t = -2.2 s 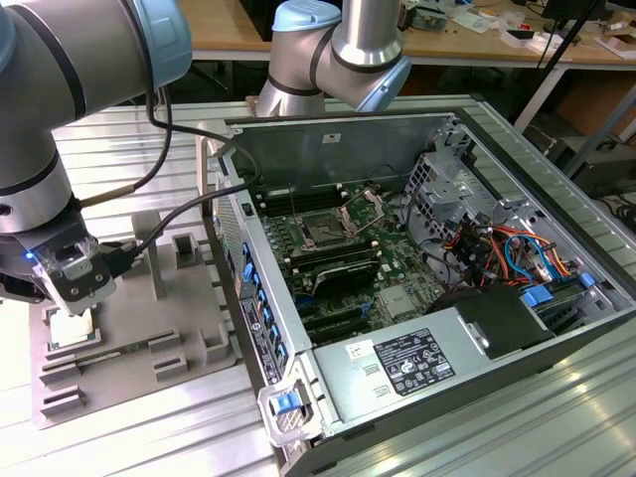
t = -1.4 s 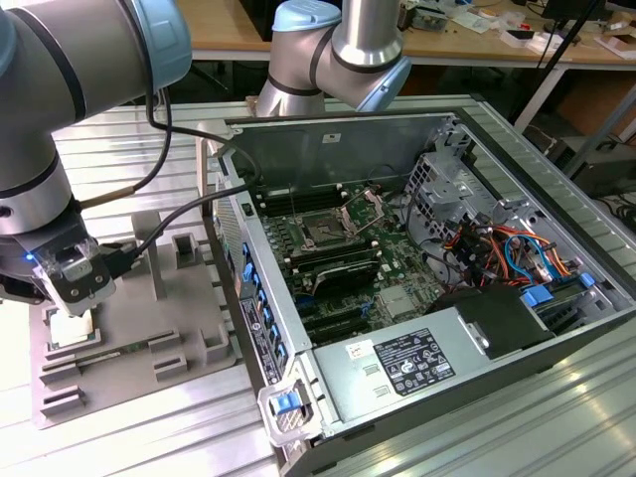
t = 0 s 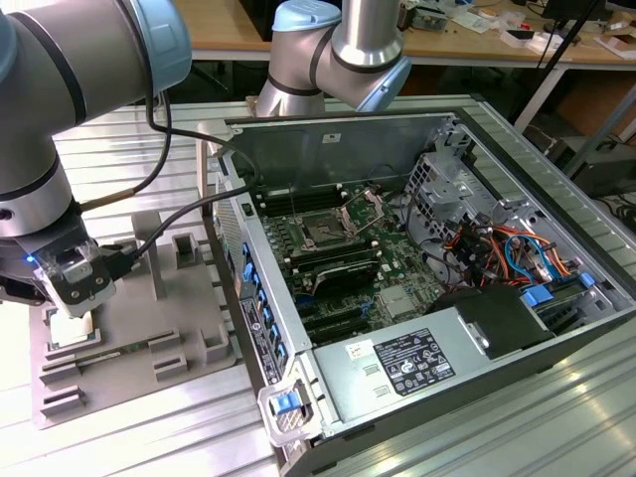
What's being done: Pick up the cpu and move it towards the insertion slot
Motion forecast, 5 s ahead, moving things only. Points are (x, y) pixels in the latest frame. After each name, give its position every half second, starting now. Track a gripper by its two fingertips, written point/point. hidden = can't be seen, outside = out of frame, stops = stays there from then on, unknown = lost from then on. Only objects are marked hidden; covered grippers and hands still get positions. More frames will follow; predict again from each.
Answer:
gripper: (80, 309)/(79, 310) (80, 310)/(79, 310) (78, 311)/(77, 311) (76, 312)/(76, 312) (75, 313)/(74, 313) (75, 314)/(74, 314) (75, 316)/(74, 316) (75, 316)/(75, 316) (76, 317)/(75, 317) (88, 316)/(64, 321) (99, 312)/(51, 323)

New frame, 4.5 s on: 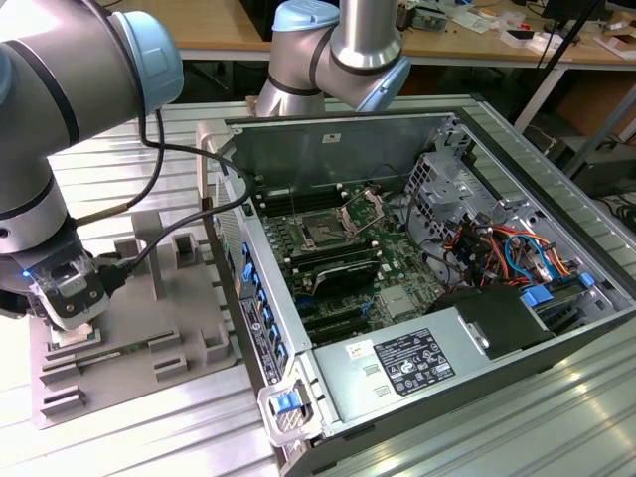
gripper: (88, 316)/(64, 321) (99, 312)/(51, 323) (101, 311)/(48, 324) (99, 312)/(45, 325) (99, 314)/(46, 327) (100, 315)/(46, 328) (100, 317)/(47, 329) (100, 318)/(48, 331) (101, 318)/(48, 331) (97, 319)/(52, 330) (96, 320)/(54, 330)

